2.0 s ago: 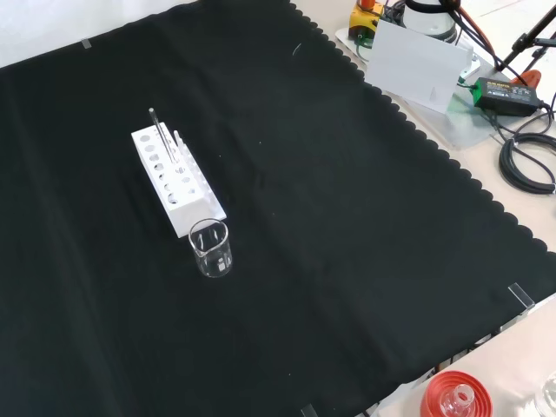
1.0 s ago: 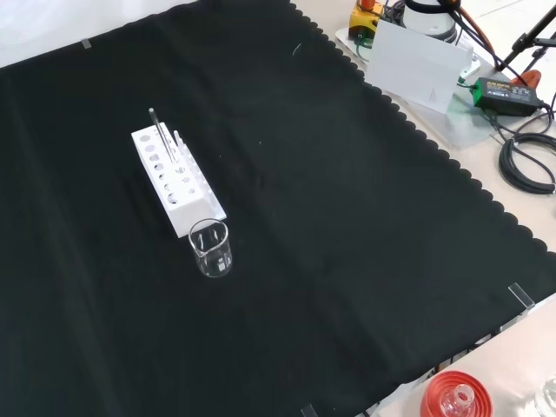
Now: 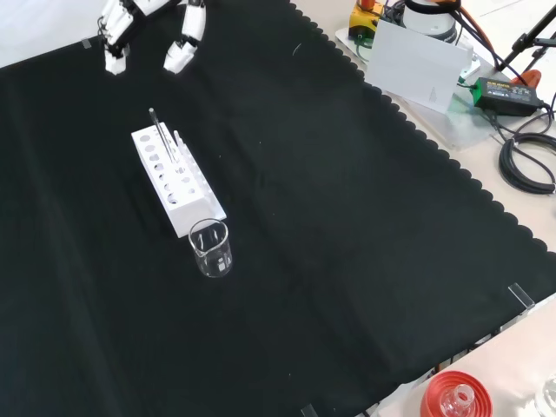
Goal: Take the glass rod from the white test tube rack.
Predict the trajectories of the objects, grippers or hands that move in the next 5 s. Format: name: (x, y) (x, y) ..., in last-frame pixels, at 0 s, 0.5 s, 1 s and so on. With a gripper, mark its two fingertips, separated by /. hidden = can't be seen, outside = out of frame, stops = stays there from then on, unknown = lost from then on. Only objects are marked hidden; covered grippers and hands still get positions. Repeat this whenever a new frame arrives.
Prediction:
glass rod: (169, 150) (169, 150) (169, 150) (169, 150) (169, 150) (169, 151) (169, 151) (170, 150) (167, 130) (169, 113) (171, 95)
robot gripper: (116, 73)/(170, 71) (120, 92)/(171, 89) (126, 110)/(173, 105) (129, 116)/(172, 110) (134, 120)/(173, 114) (136, 127)/(171, 121) (137, 135)/(168, 129) (154, 125)/(163, 123) (152, 102)/(163, 101) (158, 80)/(169, 79) (164, 57)/(175, 57)

